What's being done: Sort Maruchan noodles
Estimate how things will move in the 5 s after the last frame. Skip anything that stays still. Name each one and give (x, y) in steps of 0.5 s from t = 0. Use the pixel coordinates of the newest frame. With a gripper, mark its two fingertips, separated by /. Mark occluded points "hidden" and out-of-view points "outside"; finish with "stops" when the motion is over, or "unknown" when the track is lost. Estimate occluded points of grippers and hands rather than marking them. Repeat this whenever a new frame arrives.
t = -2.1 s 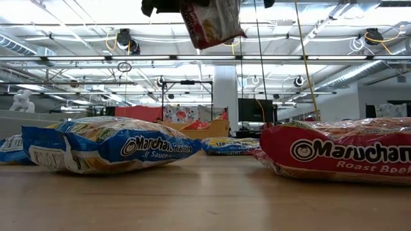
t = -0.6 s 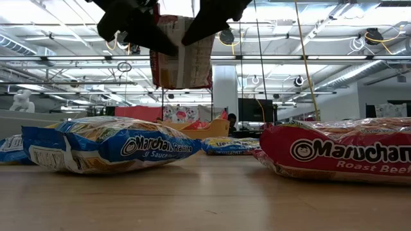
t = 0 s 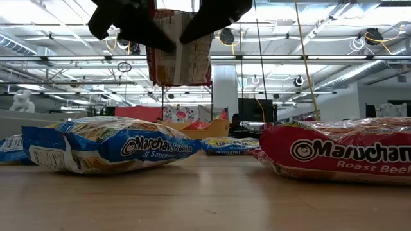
dark red ramen packet: (180, 47) (198, 51) (254, 66) (293, 89) (307, 104) (313, 117) hidden hidden hidden hidden hidden
robot's left gripper: (174, 42)/(171, 48) (164, 28)/(167, 41) (137, 42)/(143, 54) (136, 46)/(142, 57) (137, 46)/(143, 57) (138, 46)/(144, 56) (145, 47)/(148, 54) (145, 53)/(145, 56) (142, 54)/(139, 55) (141, 55)/(136, 56) (141, 56)/(135, 56)
robot's right gripper: (186, 43)/(187, 42) (203, 45)/(205, 44) (250, 60)/(255, 57) (289, 83)/(295, 79) (308, 99)/(315, 95) (318, 110)/(329, 103) (287, 106)/(305, 97) (272, 68)/(281, 76) (335, 14)/(298, 55) (297, 84)/(281, 100) (312, 131)/(314, 122)

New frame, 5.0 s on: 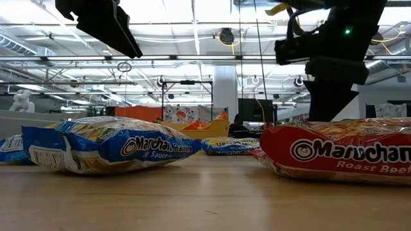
orange ramen packet: hidden hidden hidden (297, 109) (254, 55) (240, 51) (238, 52) (235, 54) (223, 56) (209, 59) (194, 60)
robot's left gripper: (141, 56)/(135, 56) (137, 59)/(131, 59) (137, 59)/(132, 59) (160, 46)/(163, 40) (195, 23)/(212, 11) (216, 24)/(235, 8) (215, 47)/(239, 38) (222, 56)/(243, 43) (227, 53)/(236, 49) (218, 53)/(224, 52) (189, 59)/(189, 55)
robot's right gripper: (312, 131)/(314, 122) (327, 151)/(331, 143) (331, 148)/(331, 147) (264, 89)/(264, 89) (245, 17)/(245, 17) (233, 11)/(233, 11) (232, 14)/(232, 14) (232, 14)/(232, 14) (232, 14)/(232, 14) outside outside

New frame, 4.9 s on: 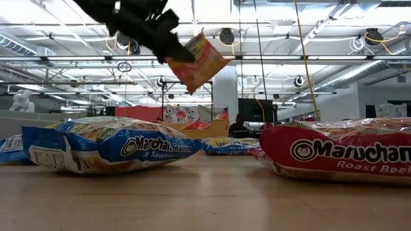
orange ramen packet: (197, 62) (189, 77) (191, 99) (190, 106) (185, 114) (182, 121) stops
blue and yellow ramen packet: (231, 146) (231, 146) (231, 146) (231, 146) (231, 146) (231, 146) (231, 146) (226, 146) (220, 145) (217, 131) (204, 82)
robot's left gripper: (192, 62)/(194, 59) (186, 69)/(187, 64) (188, 100)/(192, 94) (184, 108)/(191, 100) (163, 90)/(173, 81) (131, 71)/(138, 63) (121, 82)/(125, 76) (120, 81)/(122, 75) (121, 81)/(122, 74) (121, 81)/(123, 74) (137, 75)/(140, 63)
robot's right gripper: outside outside outside outside outside (247, 48)/(250, 50) (253, 97)/(256, 97) (261, 140)/(266, 136) (255, 154)/(257, 149) (254, 145)/(254, 144) (231, 85)/(231, 85)

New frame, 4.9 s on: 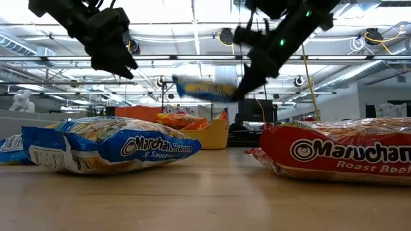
blue and yellow ramen packet: (206, 90) (197, 52) (193, 36) (190, 42) (189, 43) (190, 43) (180, 39) (132, 47) (61, 65) (40, 89) (39, 101)
robot's left gripper: (132, 77)/(136, 68) (153, 44)/(152, 22) (158, 32)/(160, 10) (176, 36)/(179, 14) (179, 40)/(183, 19) (182, 44)/(185, 30) (180, 40)/(181, 32) (122, 45)/(122, 37) (58, 65)/(55, 58) (38, 86)/(39, 80) (36, 99)/(38, 95)
robot's right gripper: (235, 97)/(235, 97) (224, 55)/(224, 54) (220, 47)/(221, 46) (217, 49)/(217, 48) (218, 45)/(218, 44) (218, 44)/(218, 43) (217, 44)/(219, 42) (236, 28)/(241, 22) (241, 17)/(246, 12) (242, 20)/(247, 16) (242, 21)/(247, 16)

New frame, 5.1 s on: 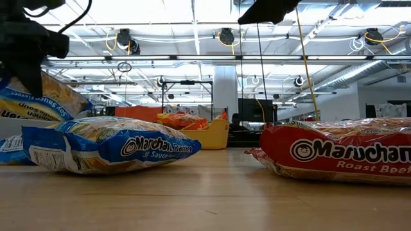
red roast beef ramen packet: (347, 151) (347, 151) (347, 151) (347, 151) (347, 151) (351, 152) (355, 154) (351, 154) (347, 153) (341, 151) (322, 138)
robot's left gripper: (37, 101)/(39, 97) (48, 100)/(52, 91) (87, 74)/(88, 59) (102, 62)/(96, 38) (111, 39)/(103, 6) (110, 37)/(98, 3) stops
robot's right gripper: (241, 20)/(245, 16) outside (190, 14)/(191, 27) (279, 26)/(272, 48) outside outside outside outside outside outside (398, 150)/(397, 149)

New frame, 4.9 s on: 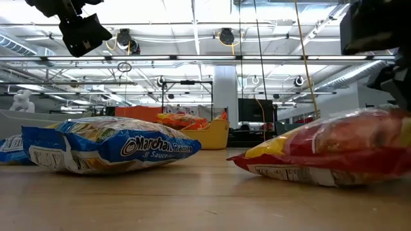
red roast beef ramen packet: (331, 149) (284, 96) (261, 58) (278, 59) (293, 88) (299, 110) (306, 122) stops
robot's left gripper: (110, 37)/(98, 4) (110, 37)/(98, 4) (116, 39)/(105, 8) (126, 46)/(118, 20) (130, 50)/(124, 26) (129, 52)/(122, 28) (128, 51)/(121, 27) (129, 49)/(118, 27) (130, 83)/(116, 63) (134, 107)/(110, 99) (107, 131)/(62, 131)
robot's right gripper: (410, 163)/(405, 161) (305, 69)/(305, 69) (278, 52)/(278, 52) (301, 47)/(301, 47) (307, 72)/(308, 72) (308, 92)/(308, 92) (313, 83)/(318, 73) (283, 67)/(291, 67) (279, 47)/(280, 58) (290, 32)/(289, 50) (298, 33)/(294, 52)

